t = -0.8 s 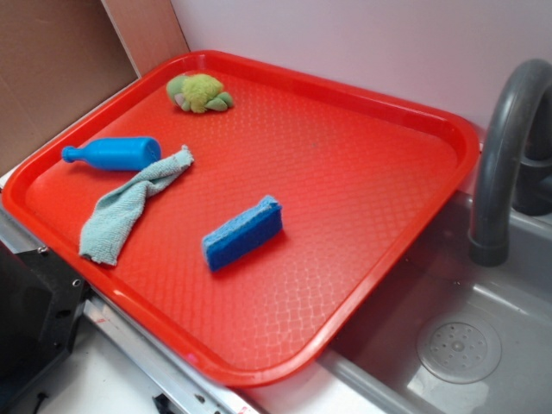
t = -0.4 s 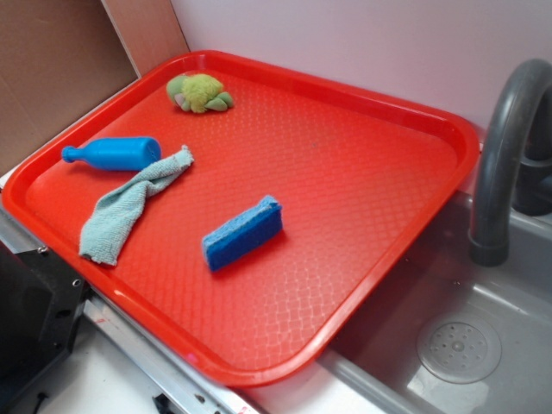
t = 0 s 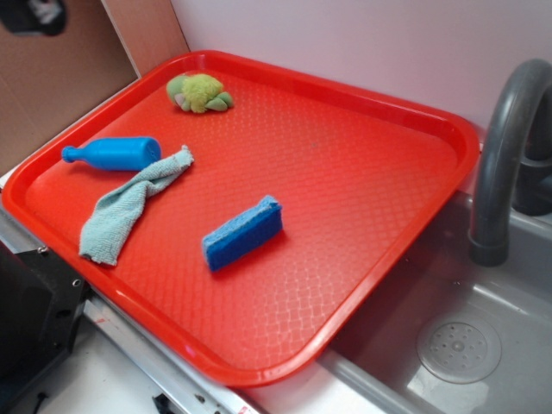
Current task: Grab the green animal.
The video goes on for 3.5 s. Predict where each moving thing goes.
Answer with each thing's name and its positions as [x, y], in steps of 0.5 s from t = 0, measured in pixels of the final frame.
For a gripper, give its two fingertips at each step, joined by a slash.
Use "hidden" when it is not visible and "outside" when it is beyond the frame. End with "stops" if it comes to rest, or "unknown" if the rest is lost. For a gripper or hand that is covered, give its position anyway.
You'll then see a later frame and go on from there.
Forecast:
green plush turtle: [200, 93] [200, 93] [200, 93] [200, 93] [200, 93] [200, 93] [194, 77] [179, 38]
robot's right gripper: outside/[49, 23] [84, 45]/[152, 15] [135, 73]/[177, 32] [155, 91]/[179, 51] [175, 108]/[199, 72] [194, 113]/[215, 85] [187, 100]/[212, 79] [175, 49]/[214, 30]

